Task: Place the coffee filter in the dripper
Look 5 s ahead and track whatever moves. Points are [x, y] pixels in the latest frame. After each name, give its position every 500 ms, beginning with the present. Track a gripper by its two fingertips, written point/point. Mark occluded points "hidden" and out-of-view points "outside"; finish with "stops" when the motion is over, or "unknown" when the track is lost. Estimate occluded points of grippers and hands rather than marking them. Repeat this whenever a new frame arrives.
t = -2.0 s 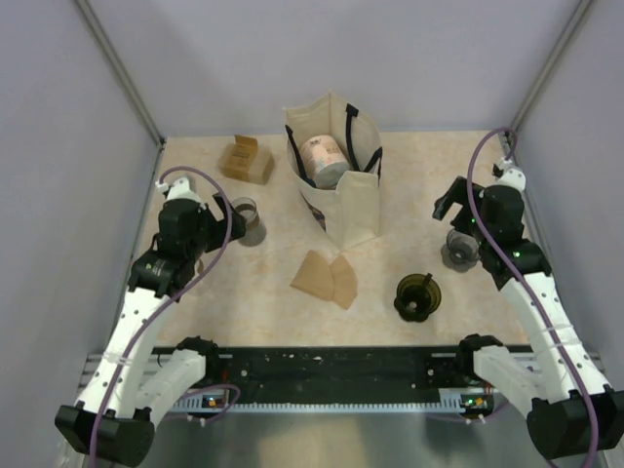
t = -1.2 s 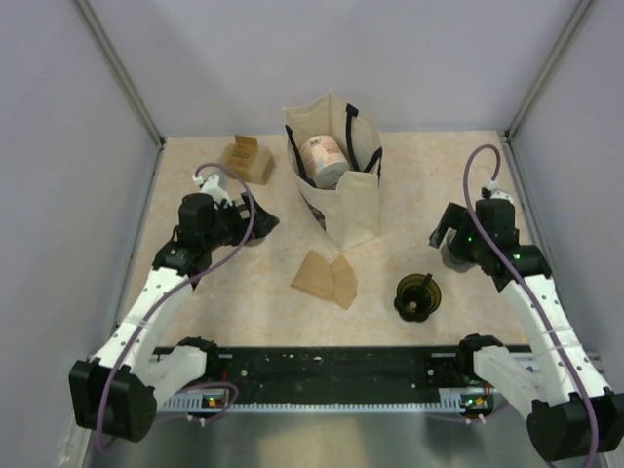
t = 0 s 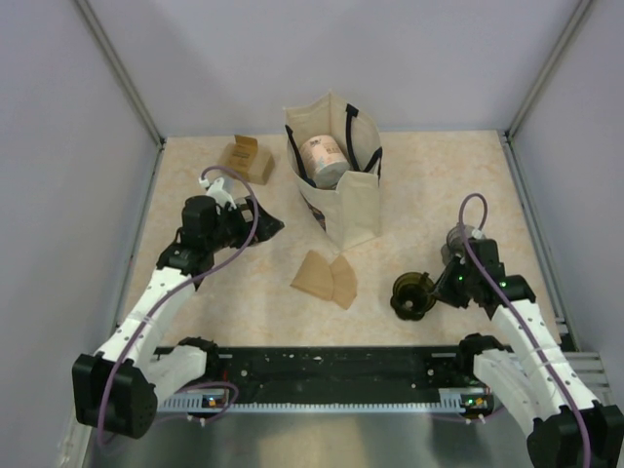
dark green dripper: [413, 295] [407, 290] [366, 275] [342, 272] [341, 270] [318, 258] [263, 209] [244, 193] [241, 193] stops
robot's left gripper: [258, 231]/[282, 224] [256, 226]/[281, 219] [310, 246]/[332, 247] [323, 261]/[339, 262] [330, 265]/[330, 265] [307, 259]/[308, 259] [241, 212]/[242, 212] [228, 198]/[229, 197] [225, 199]/[226, 199] stops
robot's right gripper: [429, 292]/[433, 295] [425, 289]/[426, 290] [381, 267]/[382, 267] [357, 262]/[358, 261] [354, 259]/[355, 259] [356, 237]/[390, 228] [398, 232]/[436, 233] [404, 228]/[441, 231] stops

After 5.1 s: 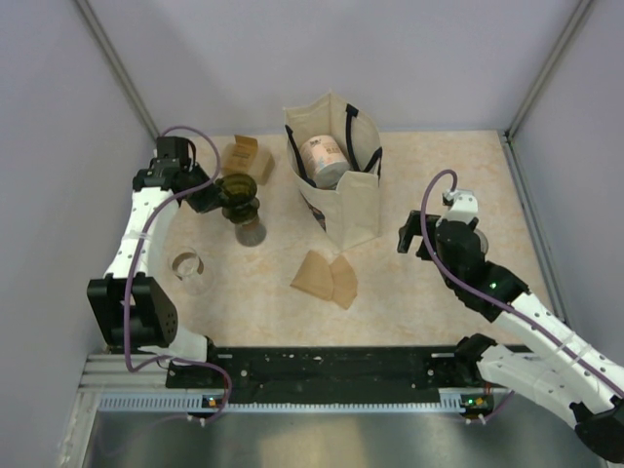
robot's left gripper: [224, 203]/[225, 202] [223, 208]/[228, 204] [208, 206]/[233, 185] [227, 241]/[253, 231] [273, 272]/[298, 262] [285, 285]/[307, 271] [277, 272]/[300, 261] [272, 277]/[293, 266] [280, 282]/[294, 271] [288, 280]/[299, 271] [292, 279]/[302, 270]
robot's right gripper: [402, 229]/[439, 232] [405, 229]/[443, 233] [404, 230]/[441, 233] [377, 241]/[410, 239] [340, 265]/[363, 266] [323, 263]/[341, 266] [327, 262]/[346, 264] [326, 262]/[345, 263] [325, 268]/[343, 269] [321, 270]/[338, 271] [316, 272]/[330, 274]

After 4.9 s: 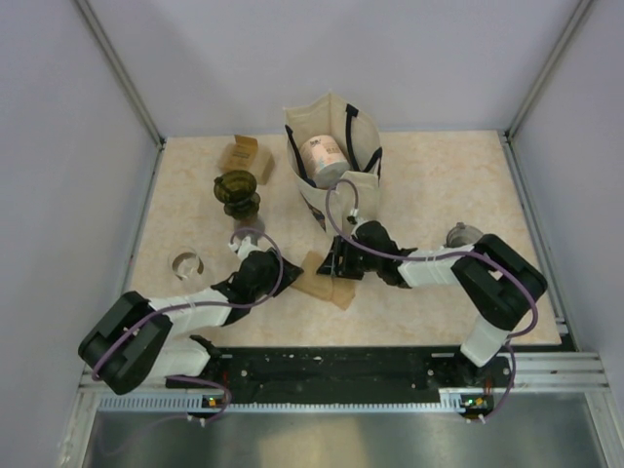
brown paper coffee filter: [313, 277] [315, 276] [315, 276] [314, 277] [326, 276] [331, 279] [332, 287] stops
robot's left gripper: [292, 279]/[302, 270] [294, 280]/[304, 271] [294, 281]/[304, 272] [293, 281]/[304, 272] [286, 271]/[305, 258] [297, 262]/[320, 262] [308, 282]/[329, 287] [314, 288]/[334, 294] [326, 284]/[331, 286] [319, 271]/[321, 272] [318, 271]/[318, 271]
robot's right gripper: [317, 272]/[331, 274] [316, 273]/[325, 276] [312, 270]/[321, 271] [317, 271]/[318, 271] [328, 264]/[329, 263] [348, 295]/[348, 294] [344, 297]/[344, 296] [344, 298]/[343, 298] [341, 300]/[341, 300] [345, 312]/[344, 311] [343, 316]/[342, 315]

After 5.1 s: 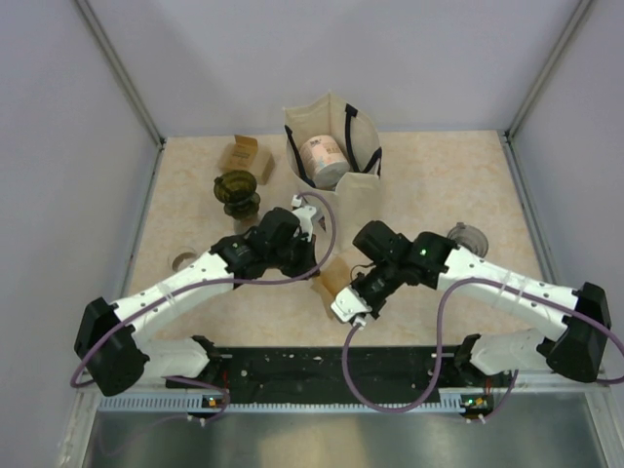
brown paper coffee filter: [332, 285] [328, 286] [318, 270] [304, 237] [263, 183] [246, 167] [242, 173] [239, 181] stops
robot's left gripper: [318, 271]/[318, 271] [319, 274]/[319, 274] [317, 271]/[317, 271] [292, 227]/[292, 227] [245, 163]/[245, 163] [220, 149]/[220, 149] [227, 168]/[227, 168] [223, 179]/[223, 179] [223, 182]/[223, 182] [226, 191]/[226, 191] [219, 188]/[228, 182]
robot's right gripper: [342, 317]/[342, 316] [345, 305]/[344, 304] [351, 309]/[330, 273] [349, 253]/[374, 214] [365, 224]/[404, 203] [373, 220]/[413, 203] [373, 220]/[413, 203] [370, 221]/[410, 203] stops

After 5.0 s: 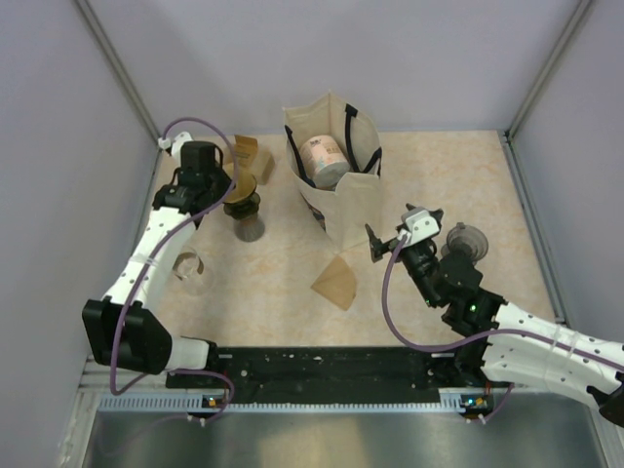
clear grey dripper: [466, 244] [466, 244] [466, 244] [465, 244] [463, 247] [463, 247] [461, 241] [440, 237] [407, 240] [372, 256] [369, 245]
robot's left gripper: [219, 188]/[228, 182] [209, 186]/[226, 174] [205, 185]/[235, 165] [261, 198]/[293, 192] [281, 242]/[310, 239] [284, 244]/[312, 241] [286, 245]/[315, 242] [286, 238]/[315, 235] [302, 231]/[328, 229] [330, 231]/[355, 231] [334, 240]/[357, 240]
robot's right gripper: [367, 224]/[405, 204] [366, 224]/[404, 204] [365, 225]/[403, 206] [381, 226]/[420, 220] [472, 221]/[502, 243] [476, 241]/[498, 259] [480, 247]/[482, 249] [473, 238]/[474, 239] [424, 232]/[425, 233] [384, 245]/[385, 244] [384, 235]/[386, 235]

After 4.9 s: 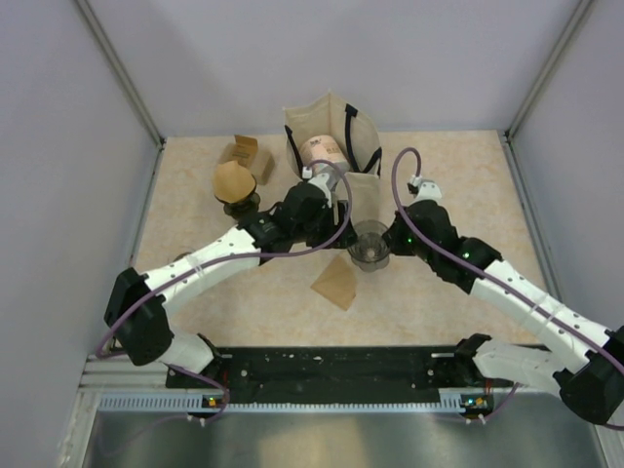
clear grey dripper: [370, 245] [364, 259] [360, 276] [352, 285] [330, 257] [255, 224] [207, 232] [180, 239] [176, 244] [173, 249] [173, 250]
robot's left gripper: [335, 239]/[358, 239] [330, 242]/[349, 252] [326, 274]/[333, 289] [331, 286]/[334, 296] [327, 274]/[329, 277] [252, 239]/[256, 239] [211, 250]/[215, 248] [189, 255]/[192, 252] [182, 258]/[186, 256] [185, 263]/[188, 260] [184, 264]/[187, 261]
robot's right gripper: [385, 236]/[386, 236] [378, 248]/[379, 247] [360, 265]/[361, 264] [357, 271]/[357, 270] [354, 265]/[374, 249] [392, 213]/[426, 204] [388, 214]/[422, 206] stops

